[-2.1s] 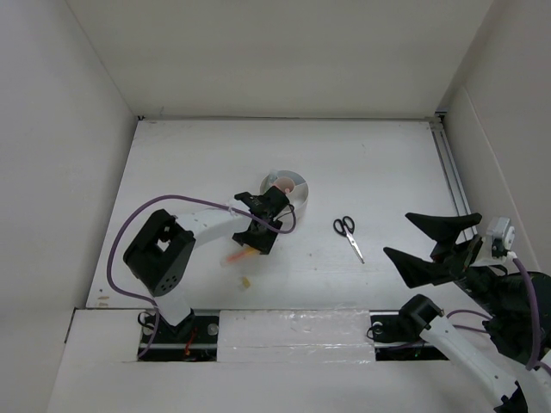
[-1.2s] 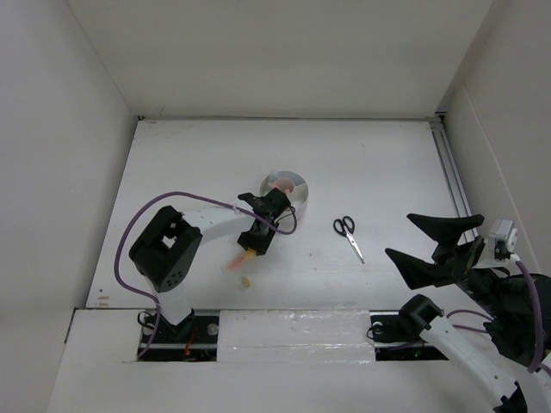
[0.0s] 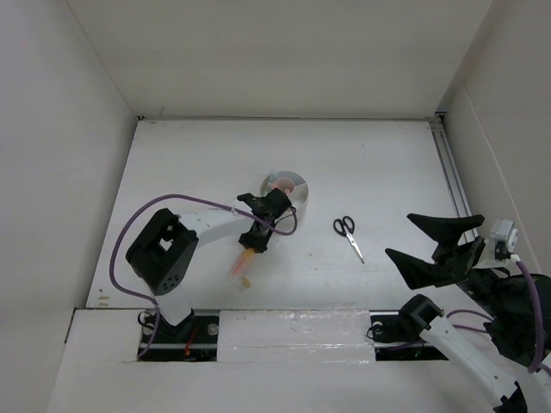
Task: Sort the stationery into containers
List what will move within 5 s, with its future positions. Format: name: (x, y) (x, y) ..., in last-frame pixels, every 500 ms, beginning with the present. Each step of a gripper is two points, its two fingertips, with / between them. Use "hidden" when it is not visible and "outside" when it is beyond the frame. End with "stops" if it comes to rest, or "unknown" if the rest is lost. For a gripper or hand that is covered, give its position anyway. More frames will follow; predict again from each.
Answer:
orange highlighter: (243, 261) (242, 256) (235, 244) (227, 222) hidden hidden (264, 167) (265, 174) (267, 178) (268, 182) (269, 184)
robot's left gripper: (250, 247)/(255, 249) (250, 241)/(255, 243) (239, 226)/(245, 228) (223, 180)/(230, 179) (232, 140)/(238, 138) (252, 141)/(258, 140) (259, 144)/(265, 143) (261, 153)/(266, 152) (262, 157)/(268, 156) (264, 164)/(269, 163) (266, 166)/(274, 165)
robot's right gripper: (387, 246)/(408, 213) (385, 245)/(405, 212) (381, 242)/(401, 210) (379, 234)/(401, 204) (378, 227)/(401, 200) (381, 226)/(404, 200) (380, 226)/(403, 200) stops

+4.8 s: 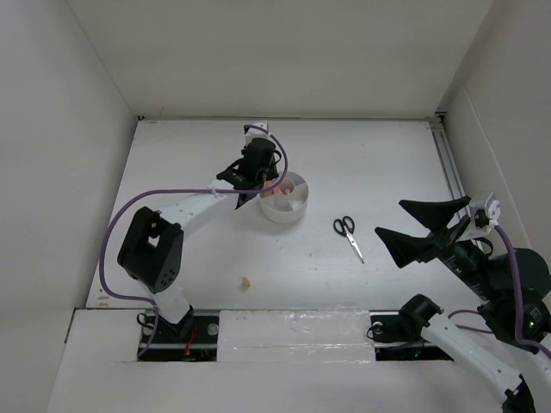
robot's left gripper: (266, 165)/(271, 164) (264, 166)/(275, 165) (227, 156)/(259, 145) (205, 212)/(229, 193) (201, 246)/(226, 228) (155, 228)/(180, 205) (157, 223)/(184, 201) stops
robot's right gripper: (376, 225)/(399, 200) (376, 226)/(398, 200) (367, 219)/(390, 196) (345, 220)/(369, 202) (309, 239)/(328, 223) (250, 277)/(268, 259) (237, 277)/(250, 265) (238, 285)/(251, 273) (242, 283)/(247, 279) (251, 254)/(254, 252) (292, 198)/(295, 196)

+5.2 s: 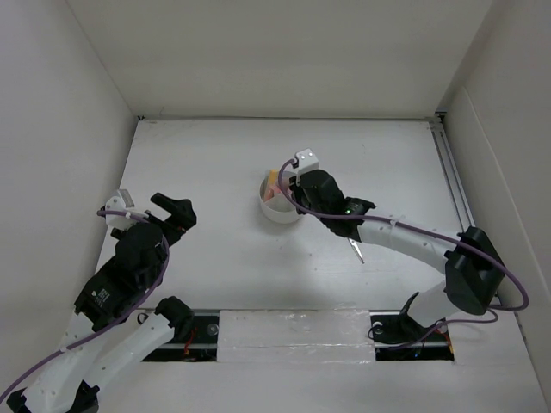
robot's right gripper: (293, 195)/(297, 193) (288, 199)/(291, 197) (284, 199)/(287, 198) (283, 198)/(286, 197) (282, 200)/(285, 198) (281, 202)/(285, 201) (281, 207)/(288, 204) (276, 207)/(289, 201) (281, 196)/(295, 189) (342, 205)/(359, 205) (350, 221)/(364, 222)

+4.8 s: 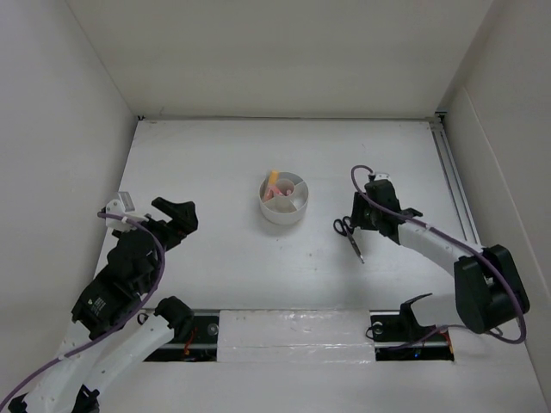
black-handled scissors: (349, 236) (349, 236) (349, 236) (349, 236) (346, 234) (341, 188) (329, 157) (320, 158) (314, 167) (308, 177) (304, 182)
robot's right gripper: (350, 220)/(365, 221) (348, 219)/(360, 220) (349, 218)/(358, 218) (350, 221)/(359, 221) (354, 221)/(354, 221) (352, 172)/(352, 172) (346, 133)/(346, 133) (335, 146)/(335, 146) (325, 151)/(325, 151) (322, 164)/(323, 164) (317, 171)/(317, 171)

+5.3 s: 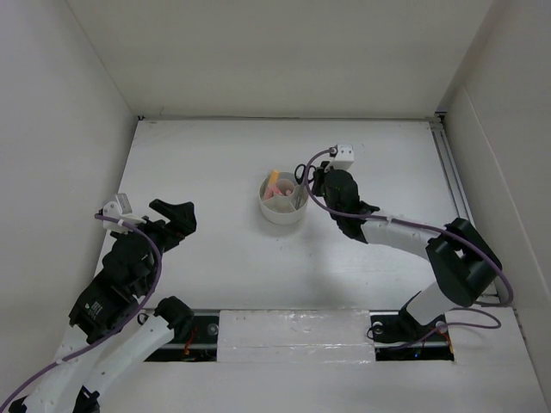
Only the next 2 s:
robot's left gripper: (163, 219)/(191, 202) (162, 219)/(190, 203) (162, 219)/(190, 203) (162, 219)/(190, 203) (150, 223)/(177, 204)
robot's right gripper: (316, 171)/(316, 171) (315, 179)/(315, 179) (307, 181)/(320, 181) (311, 173)/(341, 175) (359, 180)/(395, 181)

